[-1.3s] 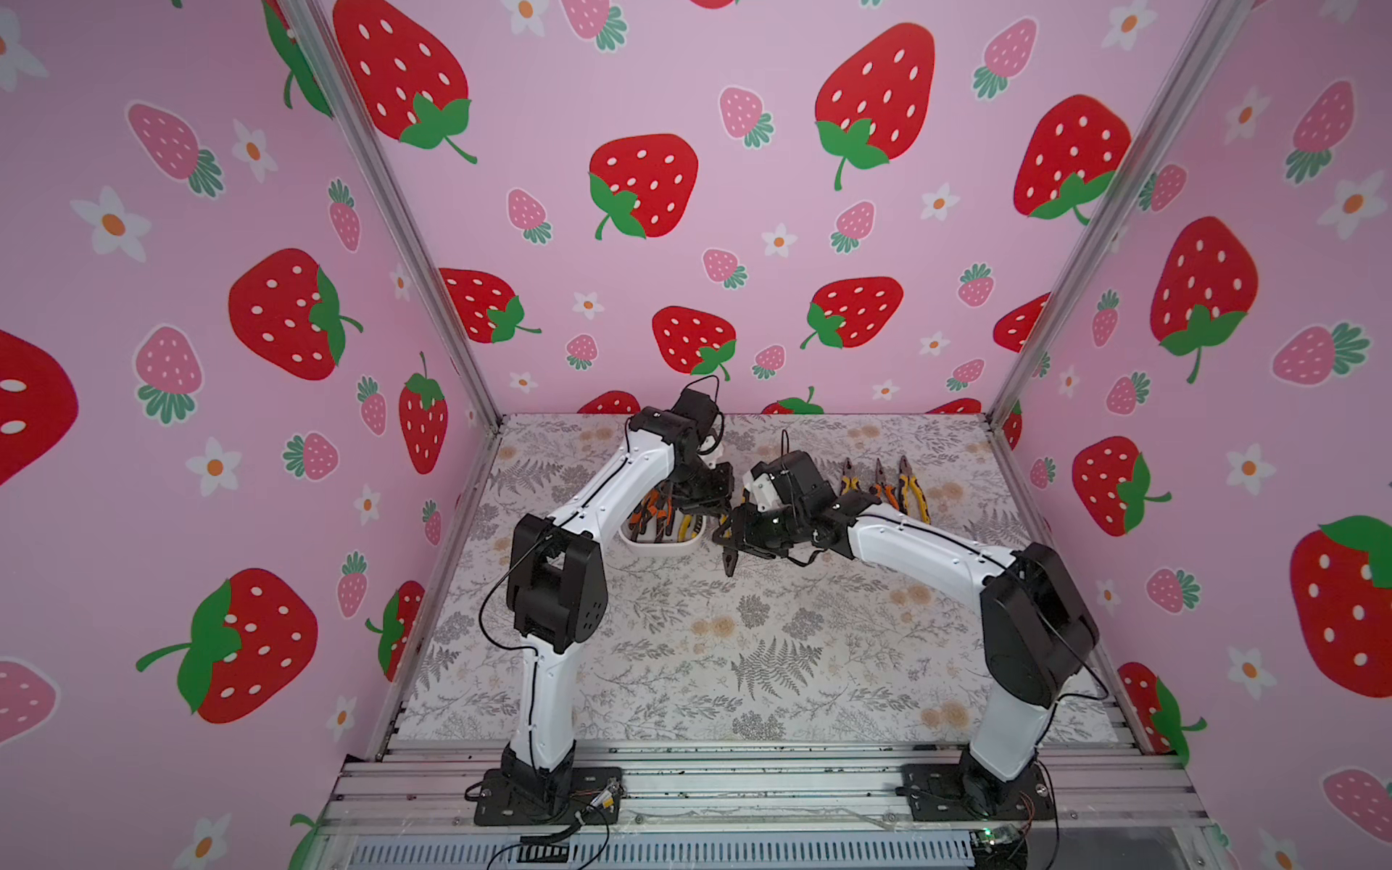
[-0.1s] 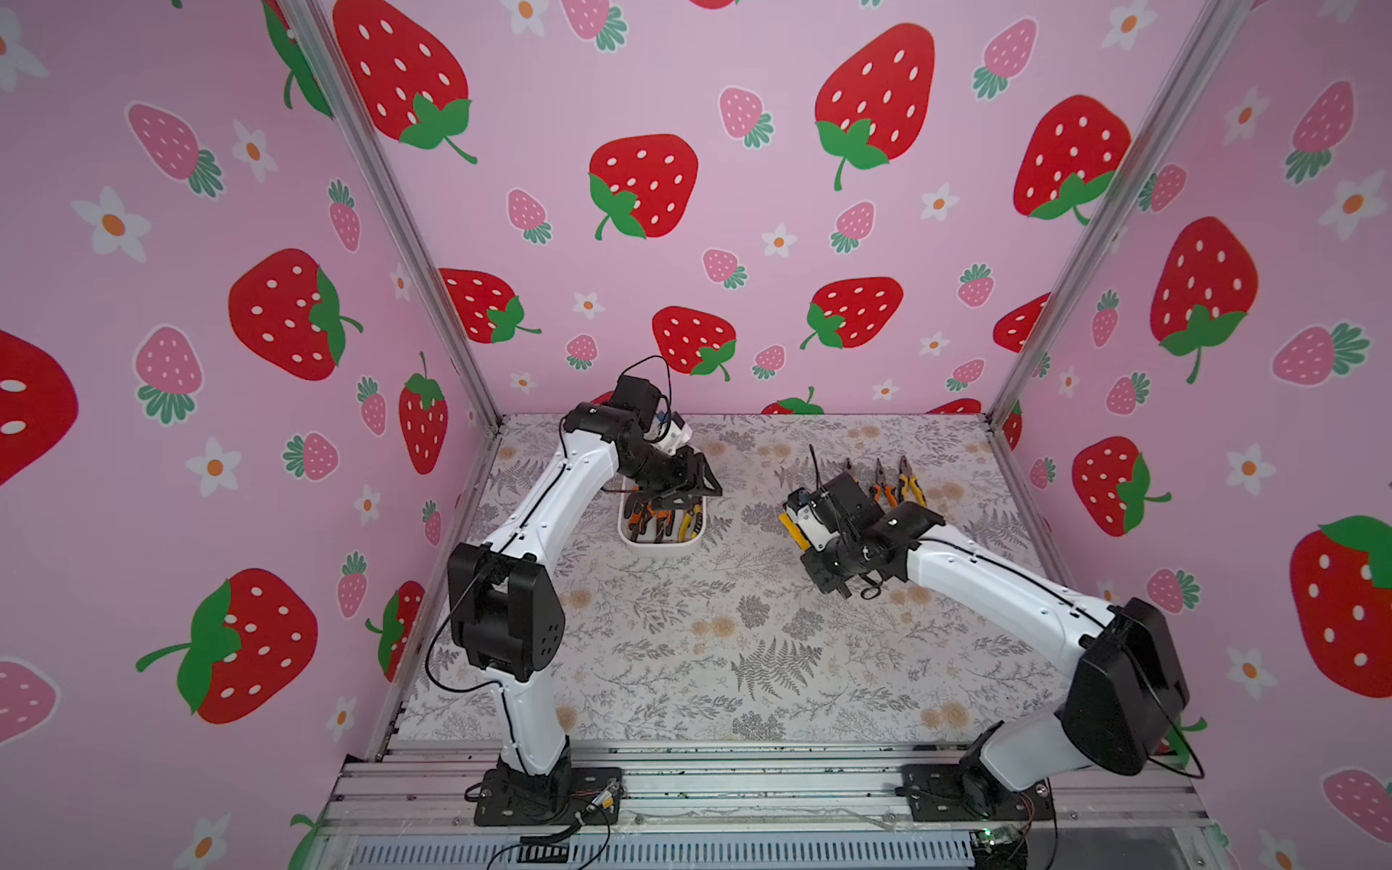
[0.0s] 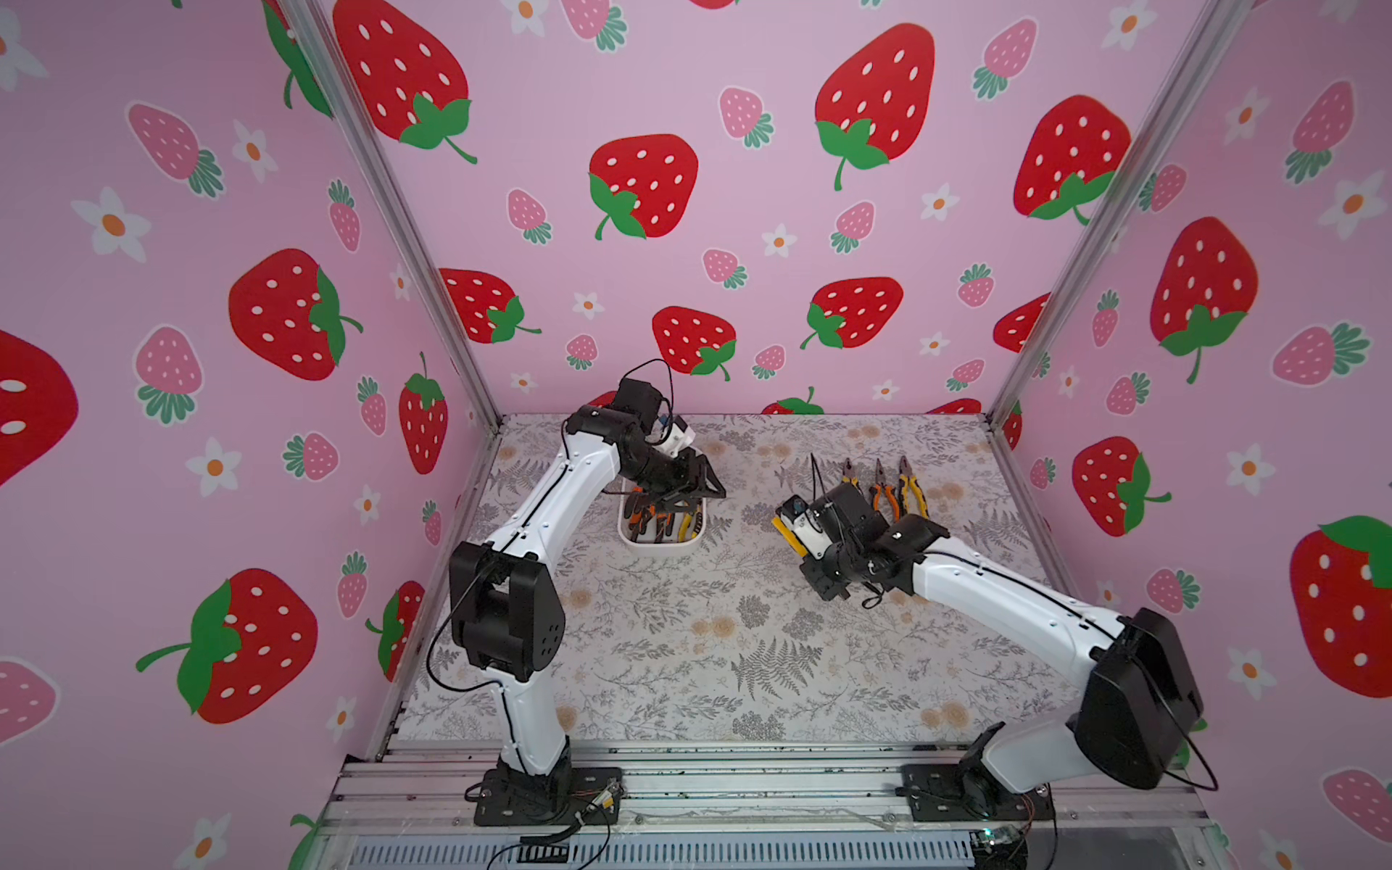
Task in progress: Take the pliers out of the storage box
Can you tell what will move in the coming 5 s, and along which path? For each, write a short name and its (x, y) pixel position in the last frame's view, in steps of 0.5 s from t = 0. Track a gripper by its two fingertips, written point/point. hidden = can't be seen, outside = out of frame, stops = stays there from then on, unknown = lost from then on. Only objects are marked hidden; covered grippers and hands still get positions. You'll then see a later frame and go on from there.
yellow-handled pliers: (796, 542) (790, 556) (784, 570) (779, 579) (780, 572) (782, 565) (782, 559) (780, 559) (776, 559) (765, 562) (745, 562)
robot's left gripper: (700, 506)/(725, 495) (744, 533)/(762, 517) (757, 559)/(771, 542) (741, 561)/(756, 543) (754, 561)/(766, 542) (760, 576)/(772, 558) (764, 576)/(773, 559) (768, 571)/(773, 563) (765, 569)/(770, 562) (753, 577)/(758, 573) (718, 577)/(725, 575)
robot's right gripper: (811, 570)/(819, 563) (794, 581)/(797, 570) (794, 569)/(796, 559) (789, 583)/(791, 571) (774, 571)/(776, 560) (775, 555)/(778, 545) (774, 551)/(777, 540) (770, 553)/(773, 543) (768, 549)/(771, 539) (762, 556)/(770, 532) (782, 531)/(807, 499)

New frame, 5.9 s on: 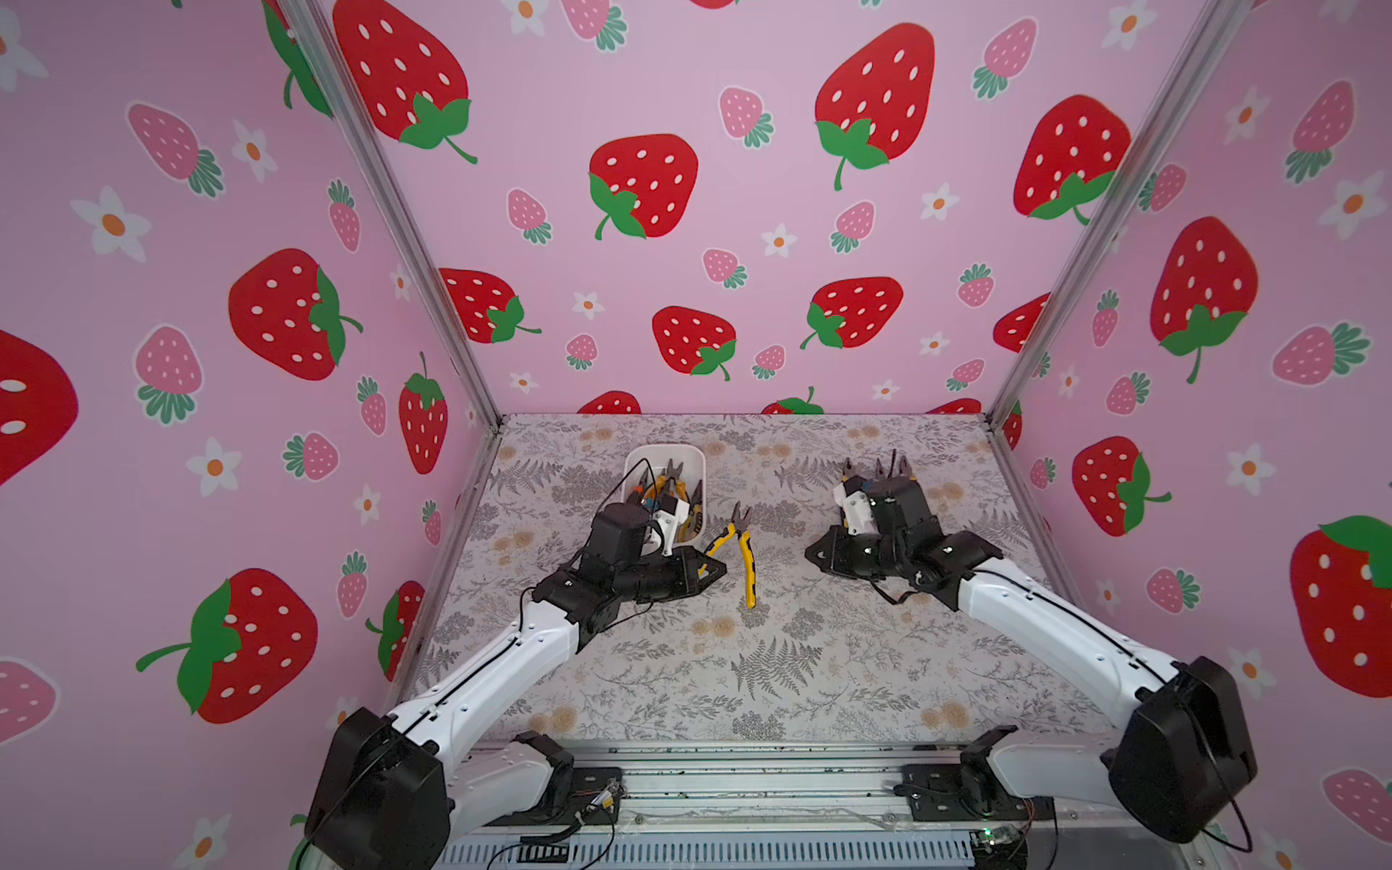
robot's right gripper: (802, 555)/(805, 556) (747, 581)/(749, 581) (741, 566)/(744, 567) (770, 516)/(788, 521) (755, 501)/(779, 511) (750, 501)/(773, 512) (743, 506)/(763, 515) (742, 517)/(765, 527) (751, 527)/(775, 538) (750, 528)/(764, 536) (745, 529)/(756, 536)

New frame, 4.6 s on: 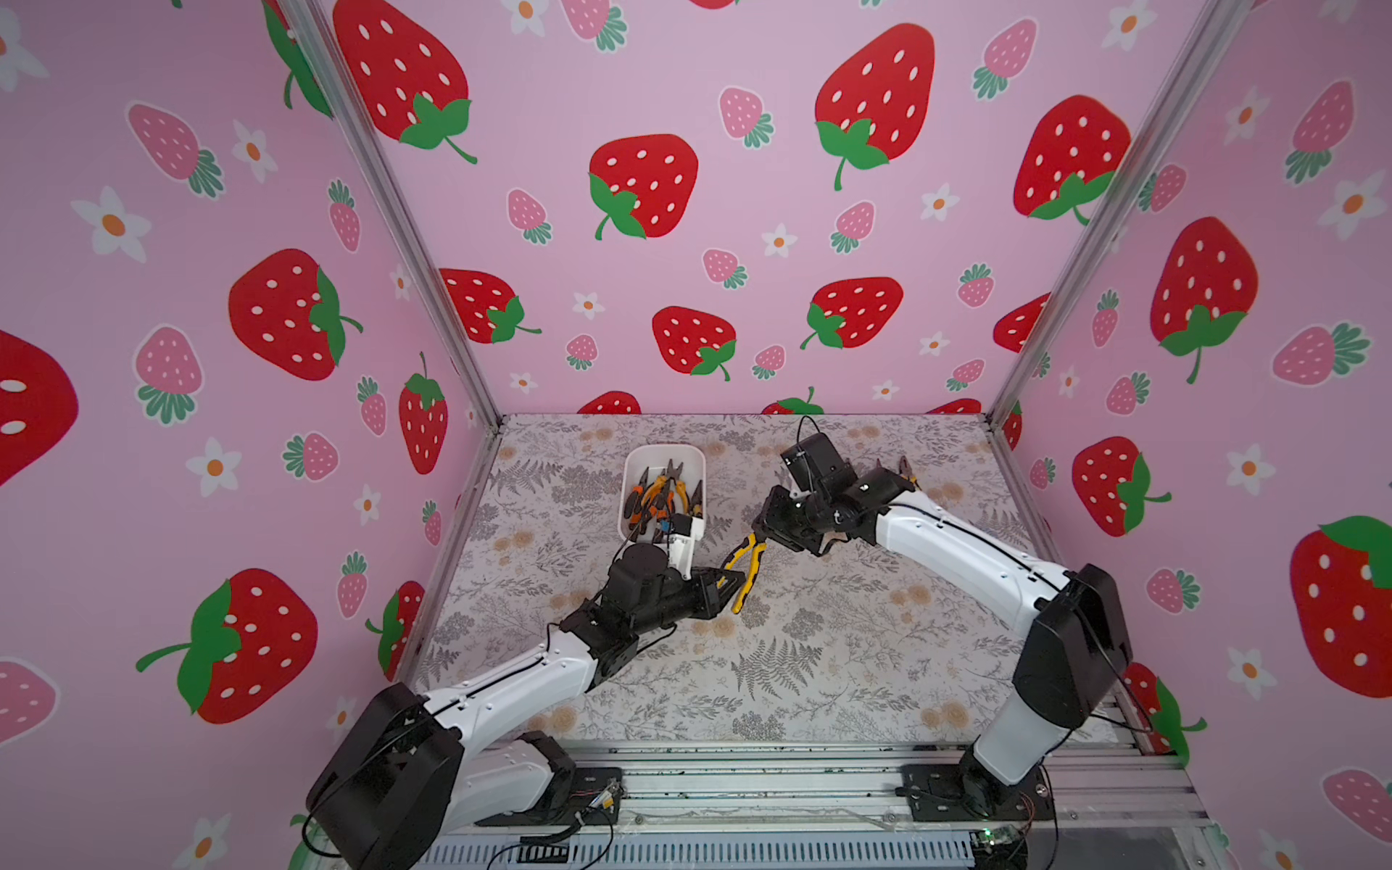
yellow-handled pliers: (746, 561) (746, 560) (773, 548) (824, 512) (820, 495) stops
robot's left gripper: (737, 576)/(743, 577) (736, 579)/(742, 579) (742, 556)/(765, 558) (738, 562)/(763, 564) (742, 566)/(767, 569) (737, 562)/(762, 563) (733, 559)/(757, 560) (728, 562)/(752, 563) (727, 561)/(751, 562) (719, 561)/(743, 561) (661, 527)/(691, 522)
robot's right gripper: (749, 527)/(763, 536) (744, 528)/(756, 536) (769, 508)/(782, 512) (818, 467)/(831, 468) (805, 462)/(816, 461) (806, 463)/(817, 463) (808, 465)/(819, 465) (809, 470)/(820, 470) (810, 472)/(821, 472) (806, 462)/(826, 463) (835, 395)/(860, 396)

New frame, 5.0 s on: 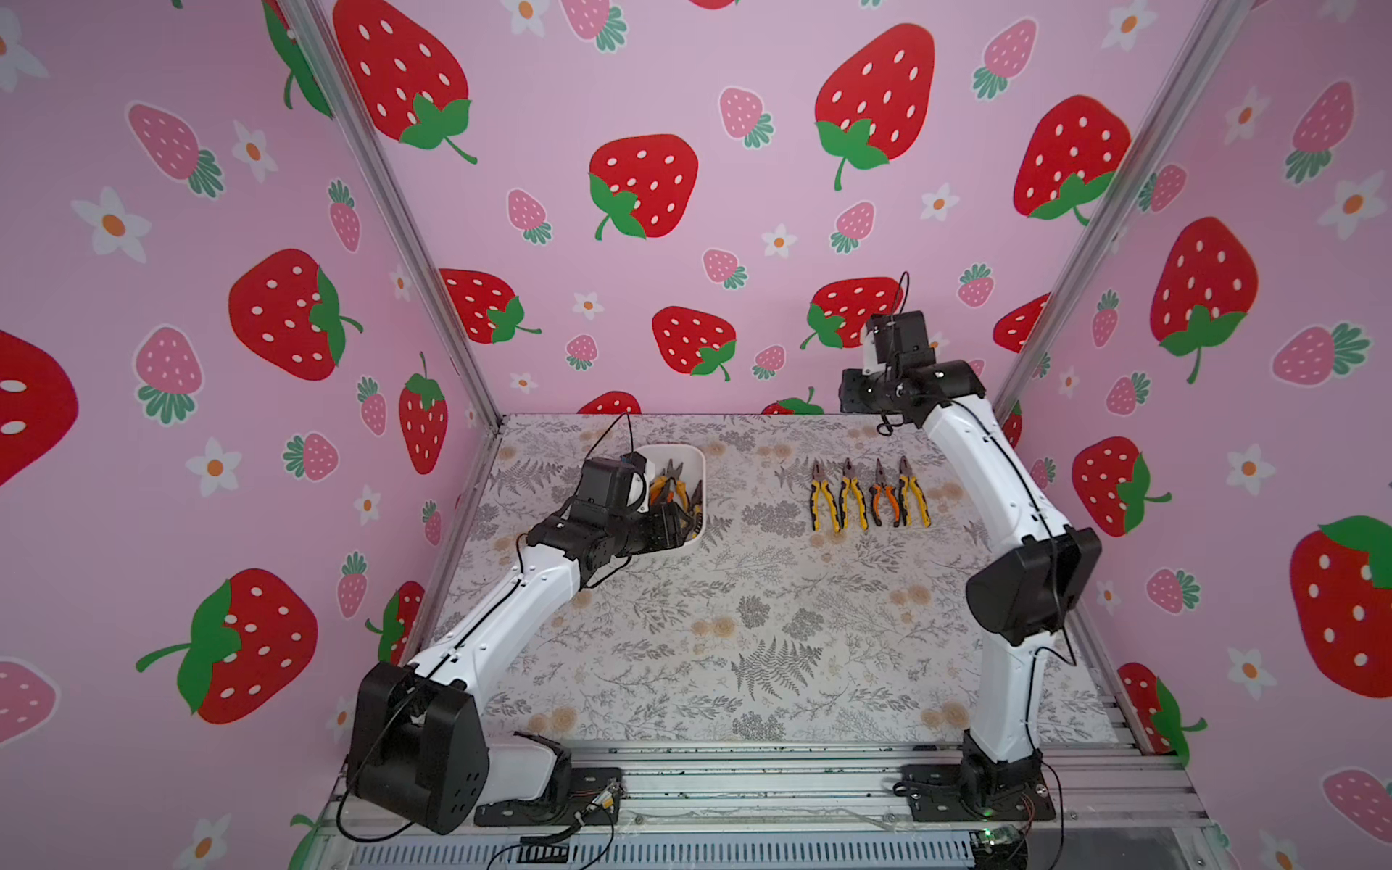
orange and black pliers: (679, 494) (679, 494) (679, 494) (679, 494) (679, 494) (679, 494) (678, 488) (676, 481) (687, 474) (718, 488) (725, 504)
robot's left gripper: (663, 529)/(693, 524) (646, 509)/(672, 510) (654, 491)/(675, 498) (641, 485)/(658, 491) (650, 488)/(658, 491) (648, 497)/(662, 502) (651, 504)/(655, 505) (645, 480)/(650, 482) (648, 490)/(654, 491) (695, 509)/(701, 510) (694, 526)/(700, 527)
robot's right gripper: (834, 393)/(859, 394) (816, 507)/(840, 506) (820, 528)/(844, 528) (816, 537)/(839, 537) (816, 538)/(839, 537) (816, 542)/(839, 542) (818, 542)/(840, 541) (820, 539)/(842, 538) (807, 550)/(826, 549) (755, 544)/(774, 542) (744, 544)/(760, 543)

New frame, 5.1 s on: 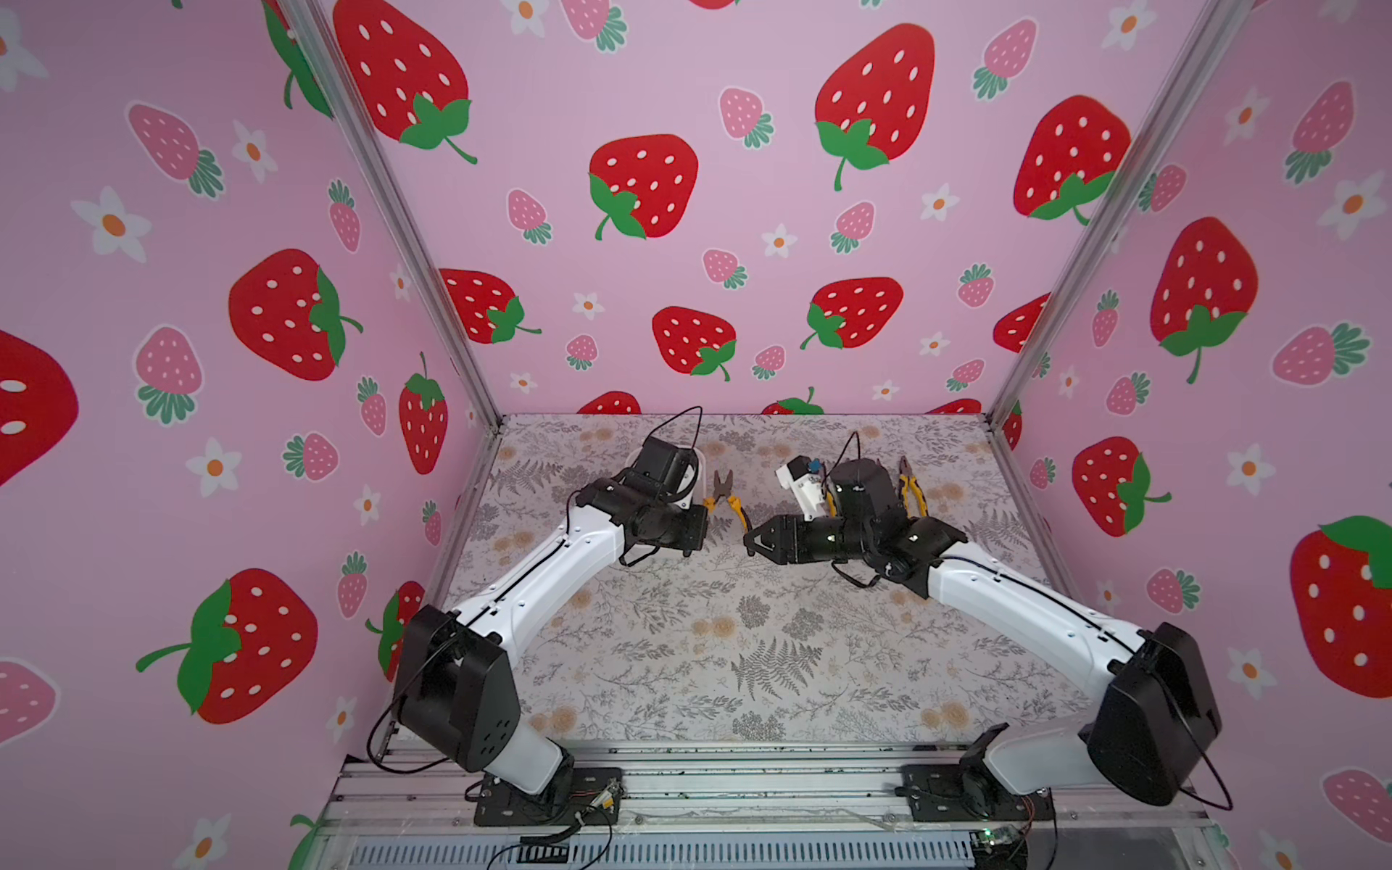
orange and black pliers: (724, 507) (753, 544) (753, 542) (759, 535) (763, 529) (762, 532) (762, 537) stops
robot's left gripper: (696, 532)/(702, 533) (720, 556)/(727, 557) (723, 556)/(729, 558) (725, 552)/(742, 557) (727, 556)/(738, 559) (726, 562)/(737, 565) (729, 565)/(738, 569) (727, 566)/(741, 570) (730, 565)/(736, 567) (731, 567)/(745, 572) (735, 572)/(750, 578)
robot's right gripper: (744, 541)/(760, 540) (742, 510)/(757, 514) (739, 506)/(742, 509) (751, 498)/(754, 501) (755, 492)/(757, 496) (751, 493)/(753, 497) (752, 502)/(754, 506) stops

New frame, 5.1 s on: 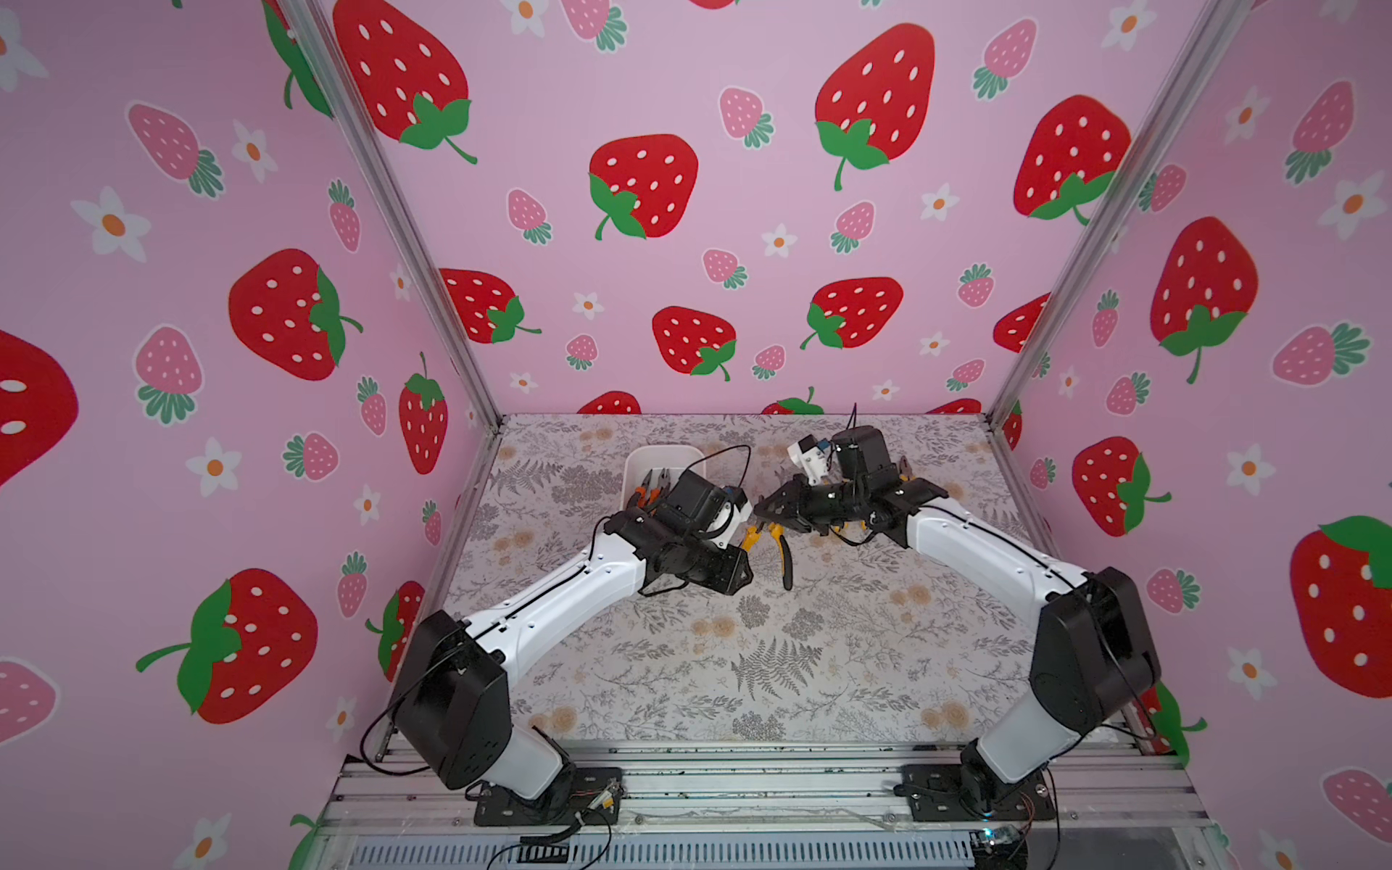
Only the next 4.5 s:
orange and black pliers: (768, 544) (768, 542) (767, 542) (766, 543) (767, 544) (772, 544) (772, 546) (774, 544) (776, 535) (779, 512)
robot's left gripper: (735, 574)/(752, 580) (737, 577)/(745, 581) (737, 577)/(745, 579) (729, 569)/(736, 574) (709, 557)/(716, 561) (709, 546)/(715, 551) (708, 547)/(714, 552) (710, 547)/(727, 558) (694, 544)/(719, 554) (682, 553)/(706, 562)
robot's right gripper: (755, 509)/(758, 512) (756, 508)/(759, 510) (757, 508)/(760, 511) (769, 468)/(785, 474) (752, 495)/(781, 501) (755, 501)/(779, 511) (757, 504)/(768, 511) (760, 509)/(772, 515) (773, 494)/(785, 498) (775, 474)/(787, 474)

